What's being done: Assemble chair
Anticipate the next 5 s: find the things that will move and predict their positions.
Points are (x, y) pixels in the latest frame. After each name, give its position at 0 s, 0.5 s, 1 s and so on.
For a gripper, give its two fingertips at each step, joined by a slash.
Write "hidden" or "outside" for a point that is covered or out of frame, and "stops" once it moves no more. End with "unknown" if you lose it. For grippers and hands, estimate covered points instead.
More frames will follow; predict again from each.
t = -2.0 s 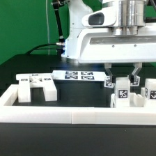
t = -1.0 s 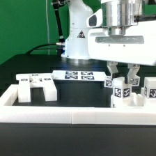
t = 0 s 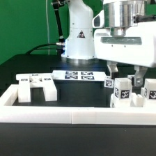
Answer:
white chair leg: (123, 93) (123, 93) (123, 93) (123, 93) (123, 93) (120, 92) (115, 90) stops
white chair leg: (152, 94) (152, 94) (152, 94) (152, 94) (152, 94) (150, 94) (146, 93) stops
white chair seat: (133, 104) (133, 104) (133, 104) (133, 104) (133, 104) (132, 103) (130, 102) stops
gripper: (117, 79)/(134, 84) (111, 81)/(138, 83) (109, 82)/(138, 82) (108, 83)/(137, 82) (116, 82)/(128, 82) (114, 81)/(127, 82) (108, 80)/(125, 81) (107, 70)/(135, 71) (107, 70)/(136, 71) (104, 71)/(133, 71) (101, 77)/(128, 78)

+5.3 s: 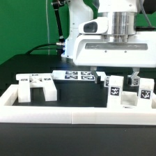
white chair leg: (115, 90) (115, 90) (115, 90) (115, 90) (115, 90) (113, 88) (106, 78) (101, 67) (94, 67) (86, 77) (82, 83)
white chair leg: (146, 93) (146, 93) (146, 93) (146, 93) (145, 92) (143, 90) (136, 79) (132, 68) (123, 68) (115, 79) (109, 86)
white chair seat: (129, 102) (129, 102) (129, 102) (129, 102) (128, 102) (125, 100) (119, 90) (115, 81) (108, 76) (101, 78) (97, 79)
gripper: (101, 82)/(127, 83) (100, 84)/(126, 85) (100, 92)/(126, 94) (100, 96)/(125, 97) (102, 97)/(121, 98) (104, 97)/(117, 98) (98, 81)/(111, 82) (95, 74)/(107, 75) (87, 66)/(99, 66) (84, 67)/(96, 69) (80, 68)/(92, 70)

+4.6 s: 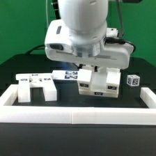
white chair leg: (85, 79) (81, 84) (77, 89) (74, 94) (70, 98) stops
white chair leg: (113, 81) (108, 87) (104, 92) (100, 95) (96, 98) stops
white chair seat: (99, 79) (96, 79) (92, 80) (87, 82) (83, 83) stops
gripper: (83, 68)/(95, 70) (79, 67)/(91, 69) (74, 69)/(92, 72) (69, 66)/(92, 69) (63, 52)/(88, 54) (62, 56)/(87, 57) (57, 48)/(86, 48) (47, 58)/(76, 58) (36, 60)/(66, 61) (19, 61)/(47, 62) (15, 61)/(43, 60)

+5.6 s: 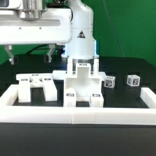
white chair backrest: (36, 86) (36, 86) (36, 86) (36, 86) (36, 86) (36, 86) (36, 86) (37, 86) (37, 86) (37, 85) (38, 72)
gripper: (16, 63)/(43, 61) (30, 65)/(54, 63) (31, 69)/(55, 66) (36, 77)/(59, 74) (37, 82)/(59, 79) (37, 83)/(60, 80) (38, 90)/(60, 87) (39, 92)/(61, 89) (44, 91)/(54, 90) (44, 91)/(54, 90) (46, 75)/(56, 74)

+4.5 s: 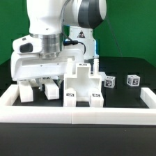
white chair backrest: (37, 85) (38, 72) (38, 63) (37, 58) (37, 53) (49, 48) (60, 52) (75, 52) (78, 53) (78, 54) (79, 54)
gripper: (44, 91)/(54, 90) (46, 75)/(56, 74) (46, 64)/(57, 63) (45, 62)/(56, 61) (46, 57)/(57, 56) (59, 51)/(71, 50) (68, 56)/(79, 55) (86, 55)/(98, 54) (86, 56)/(98, 56) (85, 57)/(97, 56) (89, 58)/(101, 58)

